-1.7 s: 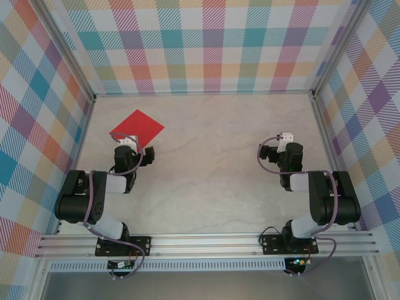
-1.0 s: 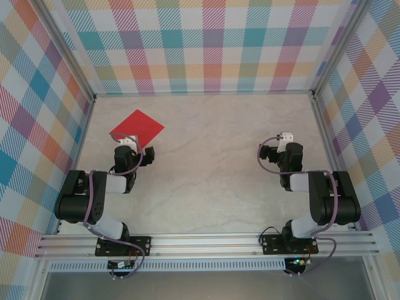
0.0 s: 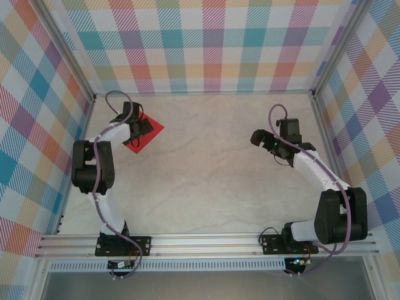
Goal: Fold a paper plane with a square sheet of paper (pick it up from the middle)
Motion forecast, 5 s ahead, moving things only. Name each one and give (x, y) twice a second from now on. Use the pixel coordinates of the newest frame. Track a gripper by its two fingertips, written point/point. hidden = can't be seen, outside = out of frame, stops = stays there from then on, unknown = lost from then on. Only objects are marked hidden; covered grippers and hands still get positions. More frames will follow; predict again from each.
red paper sheet: (137, 131) (142, 134) (154, 144) (176, 161) (189, 168) stops
robot's left gripper: (130, 137)/(147, 128) (135, 136)/(150, 127) (150, 153)/(169, 148) (172, 165)/(192, 162) (187, 172)/(209, 170) (144, 165)/(163, 154) (137, 173)/(155, 159) (137, 174)/(154, 161) (135, 175)/(152, 162) stops
robot's right gripper: (254, 138)/(273, 147) (242, 144)/(261, 151) (244, 146)/(263, 153) (249, 148)/(269, 156) (247, 154)/(267, 162) (191, 163)/(209, 153) (184, 171)/(197, 157) (186, 174)/(197, 160) (186, 174)/(196, 161) (187, 173)/(195, 163) (188, 170)/(193, 165)

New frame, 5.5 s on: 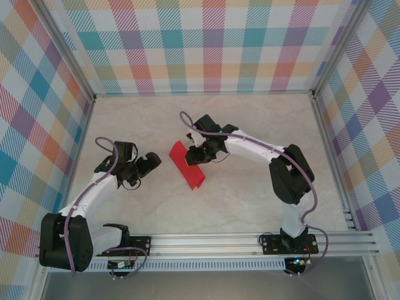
red paper sheet: (187, 164) (192, 167) (197, 171) (202, 174) stops
robot's left gripper: (142, 175)/(158, 162) (165, 170)/(176, 162) (190, 172)/(194, 169) (195, 174)/(197, 172) (195, 173)/(198, 172) (197, 171)/(200, 169) (200, 171)/(203, 169) (199, 169)/(203, 167) stops
robot's right gripper: (188, 163)/(192, 162) (200, 167)/(205, 168) (206, 173)/(211, 174) (206, 173)/(212, 174) (206, 170)/(216, 171) (208, 173)/(216, 174) (211, 174)/(219, 174) stops

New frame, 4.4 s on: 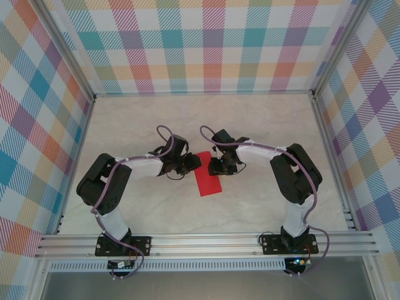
robot's right gripper: (212, 174)/(220, 173) (212, 174)/(220, 174) (212, 174)/(220, 174) (212, 174)/(220, 174) (212, 175)/(220, 174) (212, 175)/(220, 174) (212, 175)/(220, 174) (208, 165)/(217, 164) (206, 170)/(210, 170) (212, 173)/(215, 173) (215, 180)/(217, 181)

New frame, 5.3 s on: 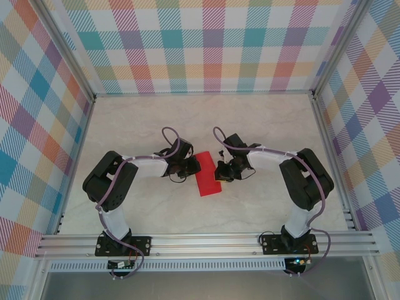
robot's right gripper: (216, 180)/(217, 180) (218, 186)/(219, 187) (221, 191)/(222, 192) (206, 159)/(207, 160) (209, 163)/(210, 164) (209, 157)/(210, 158) (207, 152)/(208, 152) (208, 153)/(210, 153) (213, 171)/(214, 171) (215, 173)/(216, 174) (215, 173)/(216, 174)

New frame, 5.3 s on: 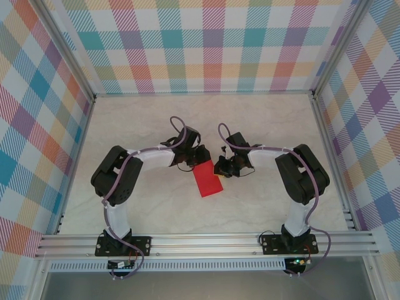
robot's right gripper: (215, 174)/(216, 174) (214, 174)/(216, 175) (215, 175)/(216, 175) (221, 186)/(222, 187) (218, 172)/(220, 172) (211, 168)/(213, 169) (213, 174)/(215, 175) (216, 180)/(218, 180) (220, 188)/(222, 189) (216, 173)/(218, 174) (217, 180)/(218, 180)

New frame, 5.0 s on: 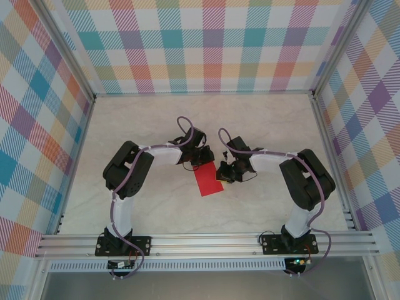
robot's left gripper: (212, 160)/(213, 160) (216, 163)/(218, 162) (217, 166)/(218, 165) (216, 164)/(217, 164) (215, 161)/(216, 161) (210, 155)/(212, 155) (210, 154)/(212, 154) (210, 153)/(212, 153) (210, 153)/(212, 152) (200, 145)/(209, 142) (165, 149)/(180, 141)
robot's right gripper: (217, 180)/(218, 180) (217, 180)/(218, 180) (217, 180)/(218, 180) (217, 181)/(219, 181) (218, 181)/(219, 181) (218, 181)/(219, 182) (218, 182)/(219, 182) (218, 182)/(219, 182) (218, 182)/(219, 182) (216, 190)/(218, 191) (209, 177)/(217, 178)

